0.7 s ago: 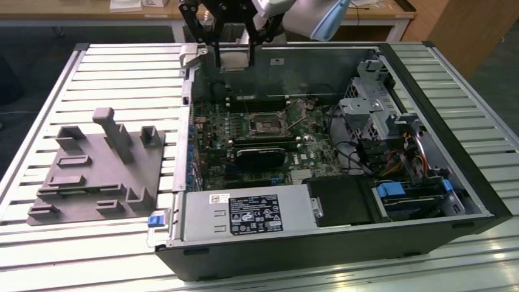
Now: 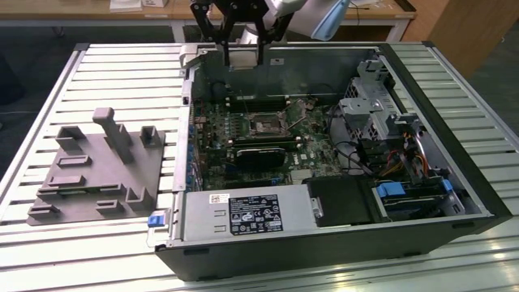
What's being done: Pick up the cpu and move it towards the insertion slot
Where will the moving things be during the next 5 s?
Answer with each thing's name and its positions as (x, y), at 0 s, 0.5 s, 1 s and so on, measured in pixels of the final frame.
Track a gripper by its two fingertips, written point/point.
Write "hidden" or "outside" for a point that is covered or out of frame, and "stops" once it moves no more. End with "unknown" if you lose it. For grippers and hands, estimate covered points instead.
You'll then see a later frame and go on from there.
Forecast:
square silver CPU: (242, 58) (250, 56) (256, 53) (259, 49) (260, 45) (263, 42) (266, 39) (271, 39) (275, 38) (280, 37) (282, 36)
gripper: (257, 62)/(229, 63) (264, 60)/(237, 61) (270, 57)/(243, 57) (272, 52)/(246, 53) (274, 49)/(248, 49) (275, 45)/(250, 45) (278, 42)/(253, 42) (285, 41)/(260, 41) (292, 40)/(267, 40) stops

